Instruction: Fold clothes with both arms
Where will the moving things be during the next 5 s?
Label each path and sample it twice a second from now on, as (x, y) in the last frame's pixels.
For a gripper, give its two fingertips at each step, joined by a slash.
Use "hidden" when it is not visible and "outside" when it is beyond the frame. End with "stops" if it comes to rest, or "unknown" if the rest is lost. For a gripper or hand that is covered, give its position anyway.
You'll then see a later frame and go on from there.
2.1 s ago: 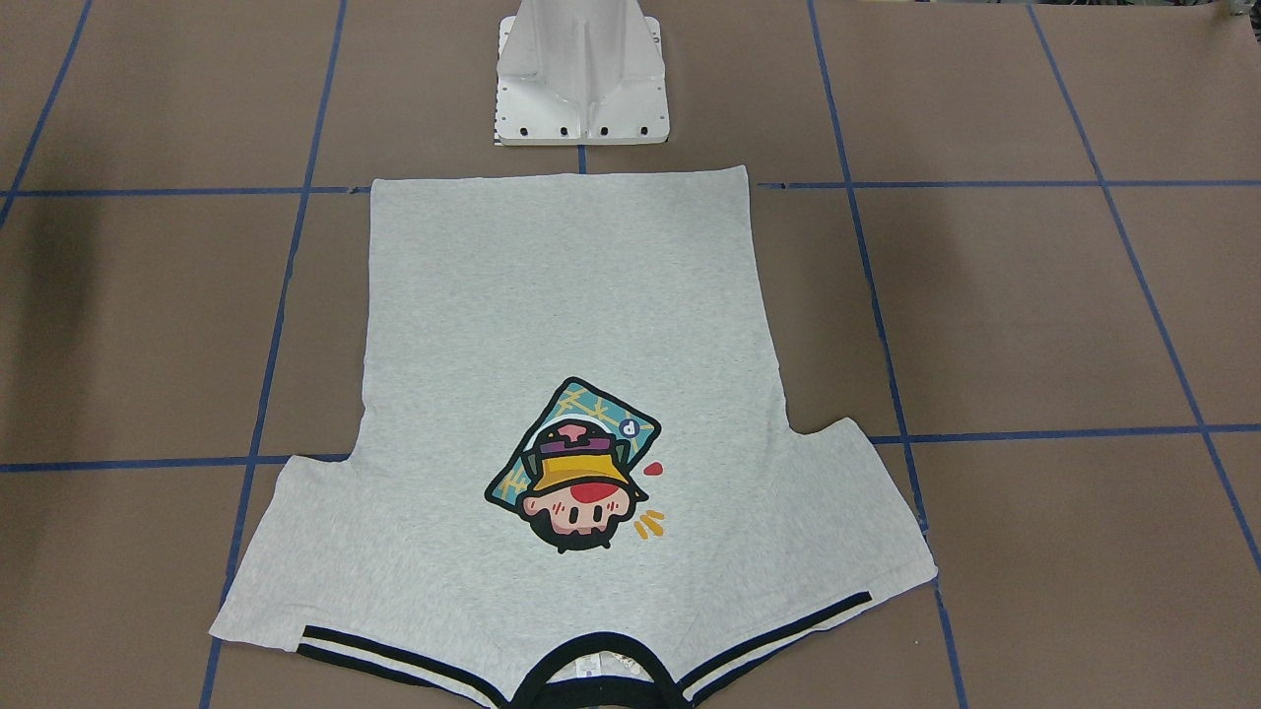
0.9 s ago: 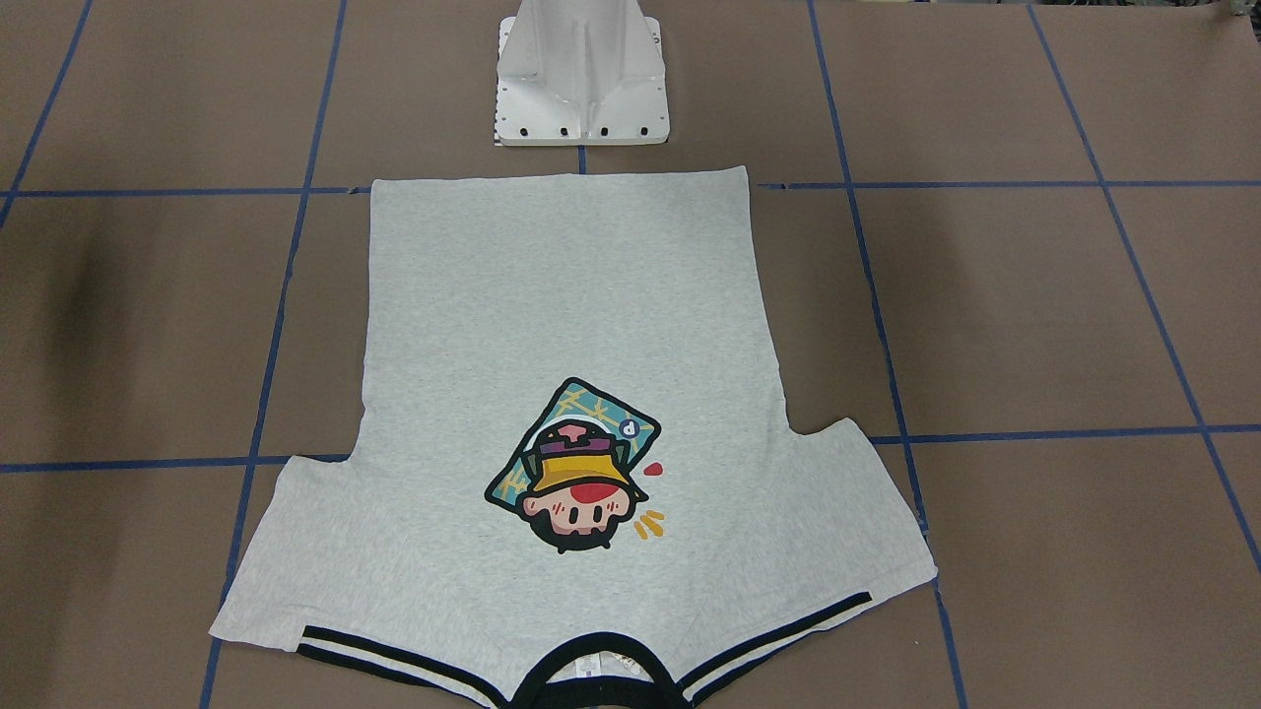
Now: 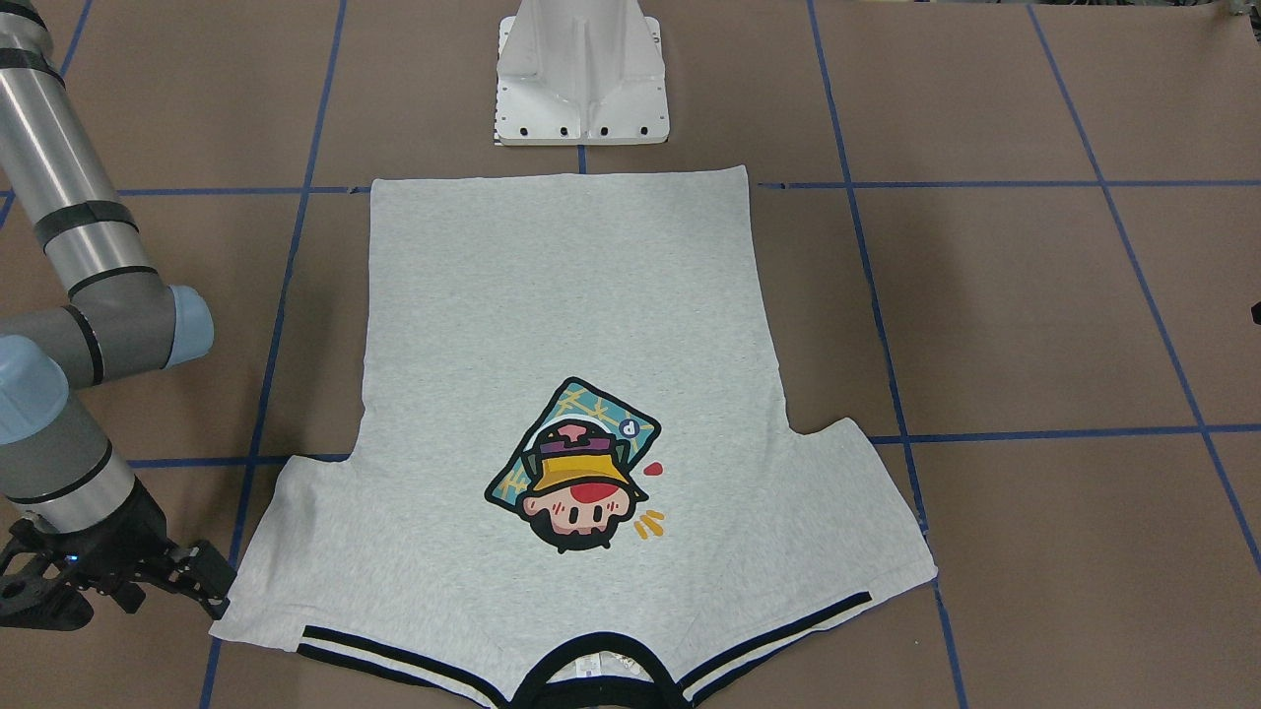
robot's left gripper: outside/(1257, 319) outside/(1255, 321) outside/(1254, 321) outside/(1250, 318) outside/(1246, 315) outside/(1246, 314) outside/(1245, 314) outside/(1231, 349) (1207, 434)/(1124, 405) (1074, 490)/(1001, 473) (1030, 523)/(962, 513)
robot's right gripper: (219, 609)/(140, 604) (243, 654)/(170, 644) (252, 651)/(193, 643) (227, 640)/(219, 639) (307, 612)/(306, 612) (445, 599)/(444, 599) (437, 633)/(434, 632) (445, 635)/(390, 623) (359, 573)/(285, 554) (216, 448)/(136, 441) (151, 424)/(66, 426)

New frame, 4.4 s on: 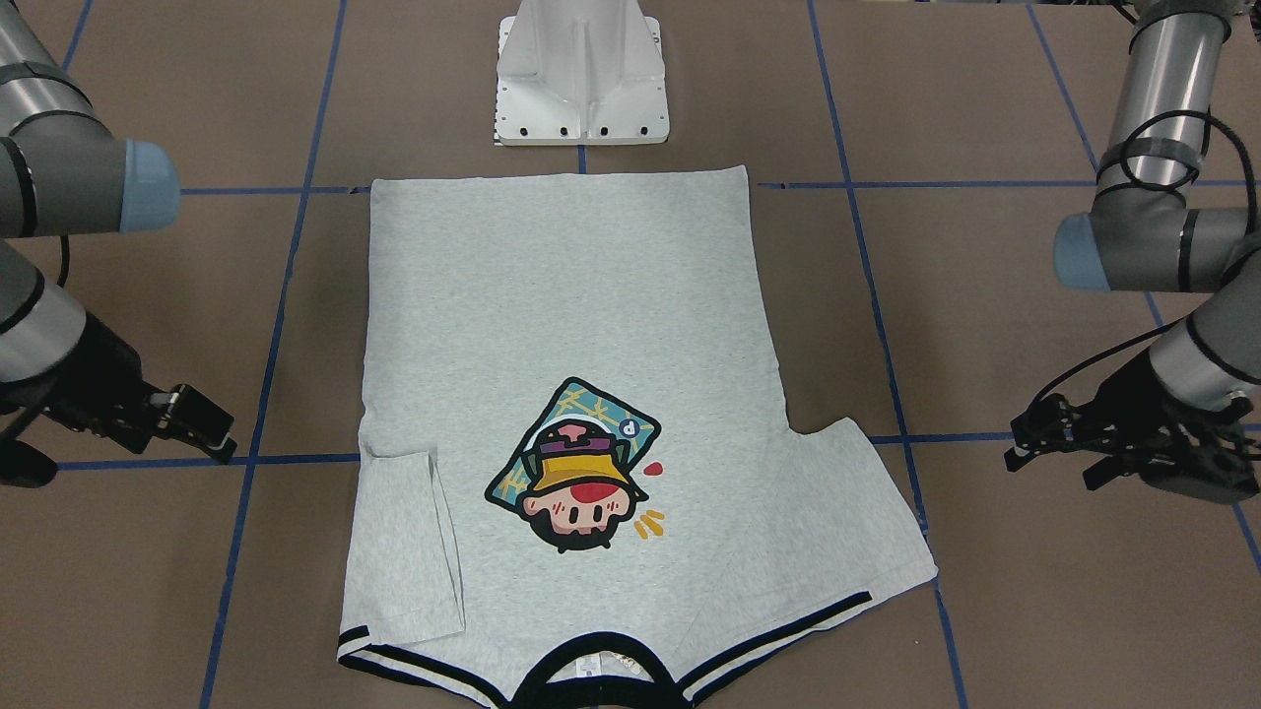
robot's left gripper: (1084, 483)/(1011, 465) (1035, 520)/(966, 509) (967, 548)/(905, 548) (967, 570)/(911, 571) (951, 574)/(903, 573) (929, 569)/(892, 568) (896, 575)/(895, 575) (847, 578)/(846, 578) (775, 572)/(774, 572) (777, 610)/(774, 610) (770, 562)/(717, 557)
robot's right gripper: (229, 457)/(150, 449) (155, 425)/(71, 427) (123, 426)/(37, 430) (119, 432)/(33, 436) (119, 435)/(32, 439) (118, 436)/(31, 439) (117, 437)/(31, 440) (115, 439)/(30, 441) (112, 443)/(28, 442) (116, 442)/(33, 441) (174, 430)/(93, 427)

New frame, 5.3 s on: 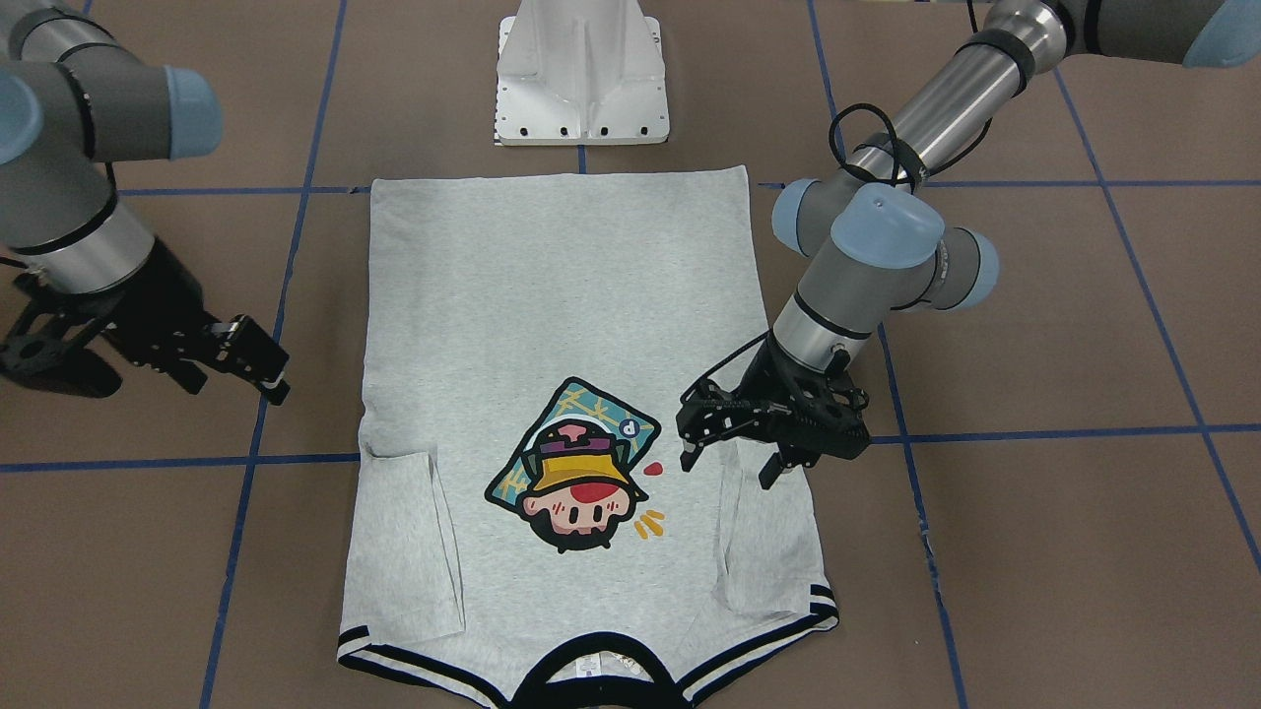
robot's left gripper: (760, 487)/(687, 470) (771, 412)/(704, 388) (783, 408)/(717, 385) (779, 403)/(713, 379) (779, 402)/(713, 378) (778, 402)/(712, 378) (779, 402)/(713, 379) (782, 403)/(716, 381) (781, 402)/(715, 380) (739, 348)/(678, 327) (721, 204)/(670, 180)
robot's right gripper: (277, 398)/(200, 389) (364, 288)/(305, 271) (381, 250)/(339, 224) (388, 220)/(358, 192) (404, 195)/(375, 167) (397, 195)/(369, 167) (392, 201)/(366, 174) (391, 198)/(370, 177) (381, 191)/(378, 188) (384, 184)/(384, 184) (386, 163)/(386, 163)

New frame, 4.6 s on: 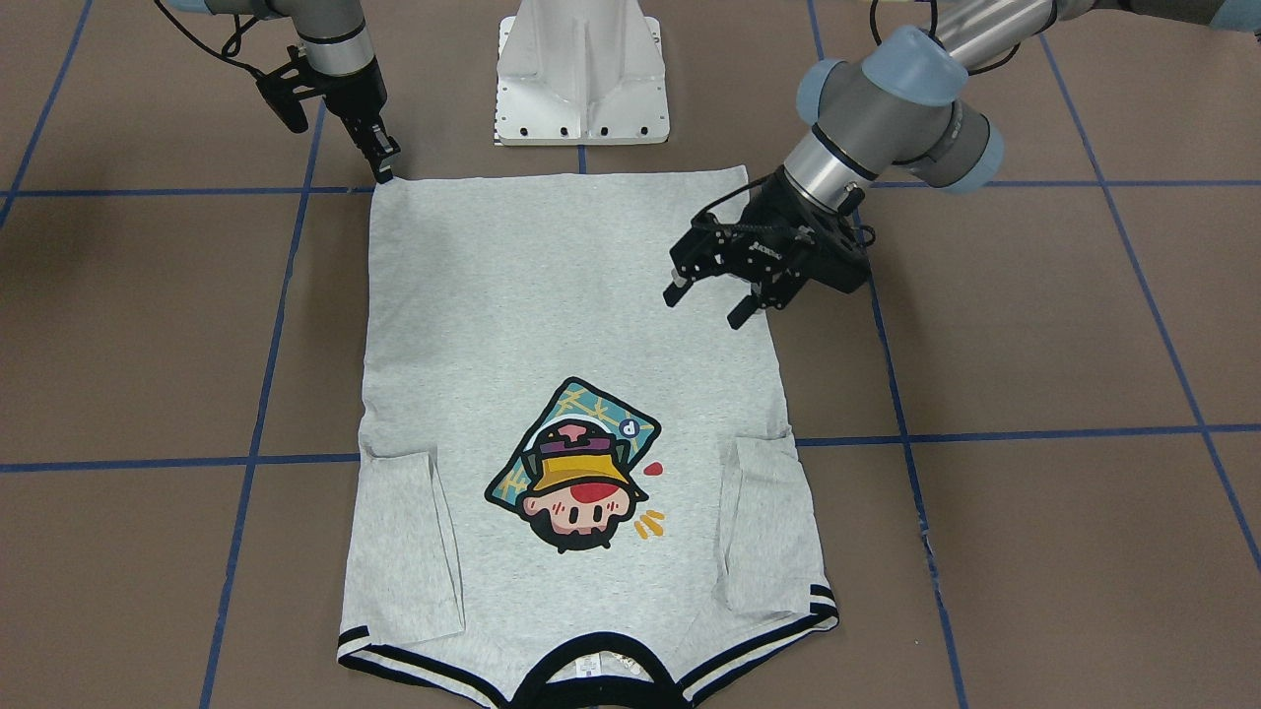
grey cartoon T-shirt: (575, 455) (571, 442) (566, 429) (563, 421) (563, 419) (562, 418) (562, 418) (562, 418) (562, 403) (562, 406) (564, 440)
robot's left gripper: (728, 326)/(668, 304) (725, 189)/(676, 166) (740, 172)/(691, 164) (747, 169)/(697, 173) (748, 163)/(702, 171) (749, 162)/(709, 170) (745, 165)/(715, 172) (728, 165)/(727, 165) (714, 122)/(713, 123) (722, 119)/(721, 119) (740, 249)/(739, 250)
robot's right gripper: (385, 182)/(385, 182) (385, 158)/(385, 158) (379, 139)/(379, 138) (379, 138)/(379, 138) (381, 138)/(380, 138) (382, 139)/(381, 138) (384, 139)/(384, 139) (384, 141)/(384, 141) (391, 124)/(391, 124) (371, 151)/(370, 151) (369, 275)/(369, 275)

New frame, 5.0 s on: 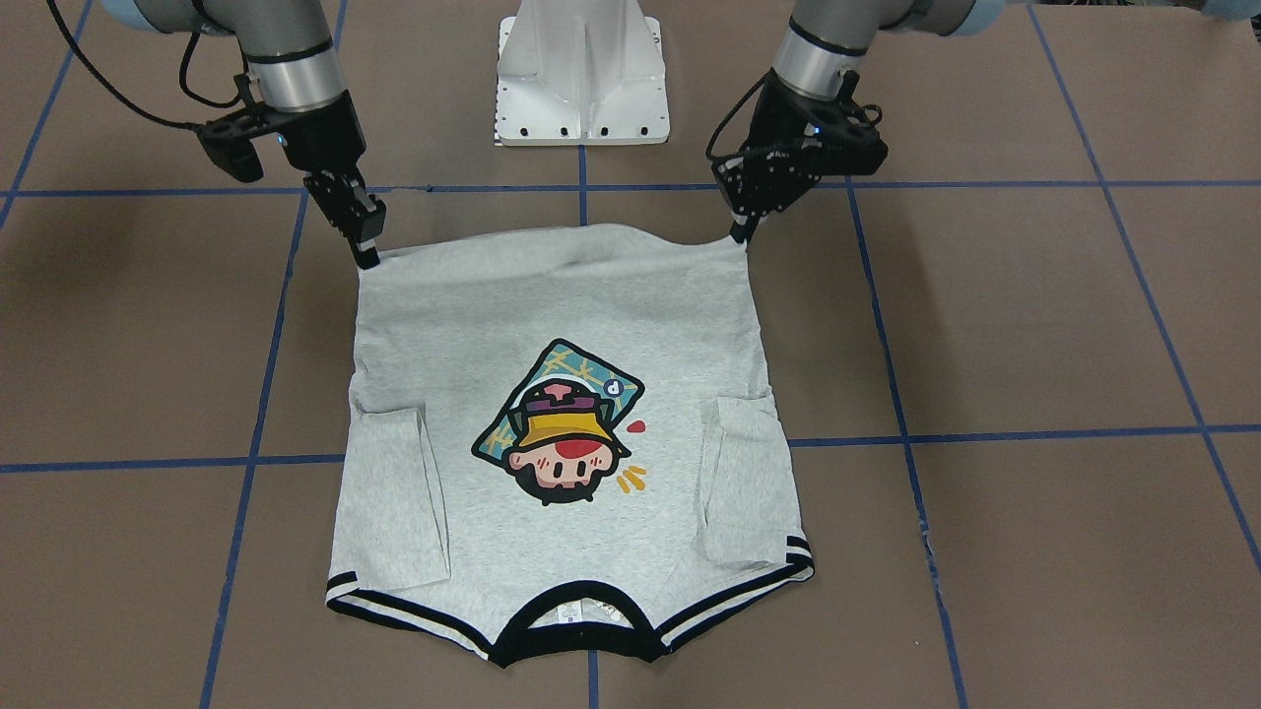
grey cartoon T-shirt: (564, 441) (564, 457) (564, 474) (564, 481) stops
robot's left gripper: (741, 253)/(740, 253) (772, 380)/(771, 380) (796, 430)/(794, 430) (805, 469)/(804, 470) (810, 494)/(809, 494) (815, 509)/(814, 510) (856, 526)/(824, 533) (852, 505)/(784, 507) (836, 470)/(776, 469) (832, 461)/(774, 456) (836, 461)/(778, 456)
robot's right gripper: (369, 278)/(369, 278) (311, 409)/(311, 409) (301, 502)/(301, 502) (320, 536)/(320, 535) (325, 549)/(324, 549) (326, 559)/(325, 559) (341, 568)/(316, 548) (361, 446)/(311, 416) (384, 370)/(339, 342) (382, 366)/(342, 338) (381, 365)/(357, 347)

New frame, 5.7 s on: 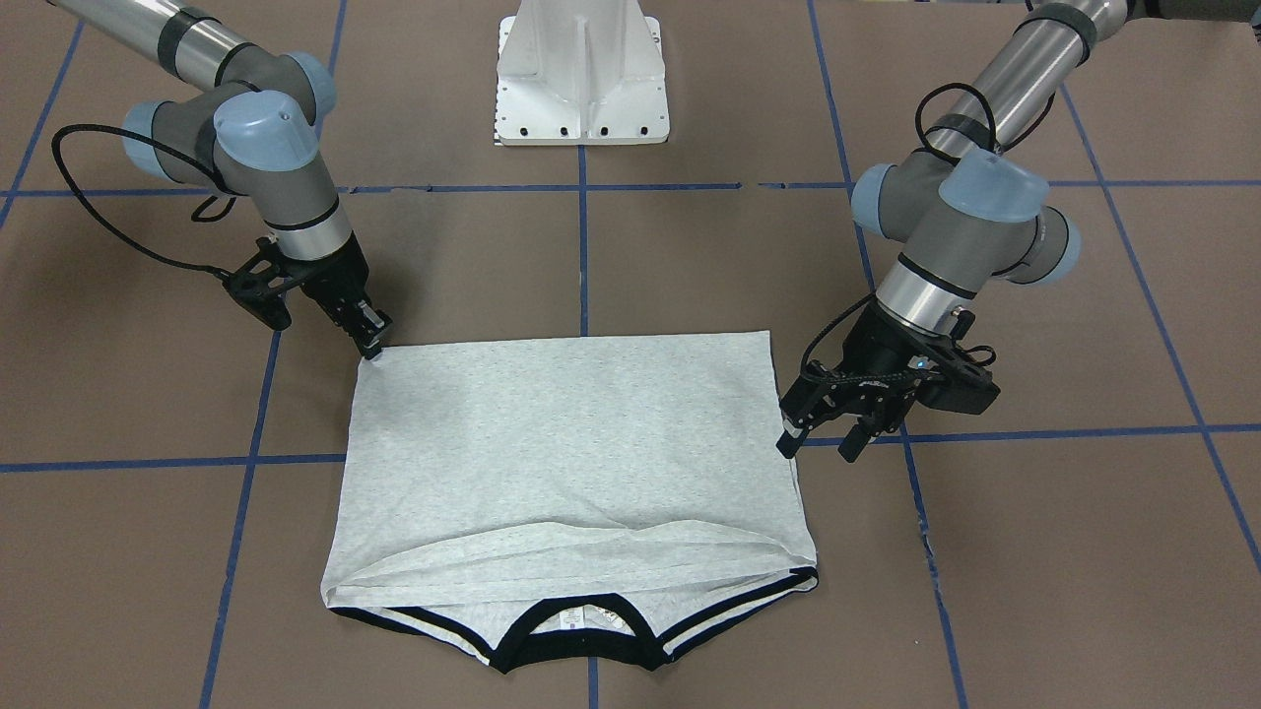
grey cartoon T-shirt: (567, 488) (556, 464) (532, 400) (508, 336) (491, 289) (491, 289) (491, 289) (491, 289) (505, 313) (530, 355) (556, 397)
robot's left gripper: (841, 460)/(784, 455) (817, 426)/(760, 415) (750, 307)/(704, 291) (712, 263)/(668, 253) (728, 258)/(678, 265) (724, 265)/(674, 276) (723, 274)/(680, 284) (720, 284)/(698, 291) (725, 305)/(724, 305) (752, 426)/(750, 426) (718, 562)/(716, 563)
robot's right gripper: (373, 355)/(372, 354) (362, 291)/(361, 290) (386, 141)/(385, 141) (411, 70)/(402, 64) (413, 125)/(378, 104) (398, 237)/(357, 213) (390, 258)/(349, 233) (389, 260)/(348, 235) (387, 264)/(346, 239) (383, 270)/(343, 244) (390, 277)/(349, 253)

